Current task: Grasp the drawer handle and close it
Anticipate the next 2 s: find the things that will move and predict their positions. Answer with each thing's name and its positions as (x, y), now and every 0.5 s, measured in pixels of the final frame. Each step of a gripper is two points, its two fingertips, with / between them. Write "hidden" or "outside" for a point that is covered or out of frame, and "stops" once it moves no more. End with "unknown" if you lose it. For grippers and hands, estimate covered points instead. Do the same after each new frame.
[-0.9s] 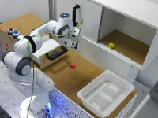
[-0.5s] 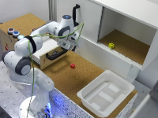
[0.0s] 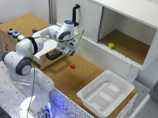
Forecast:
gripper: (72, 54)/(65, 51) (71, 57)/(64, 52) (71, 58)/(64, 54) (67, 55)/(64, 54) (62, 53)/(62, 53)

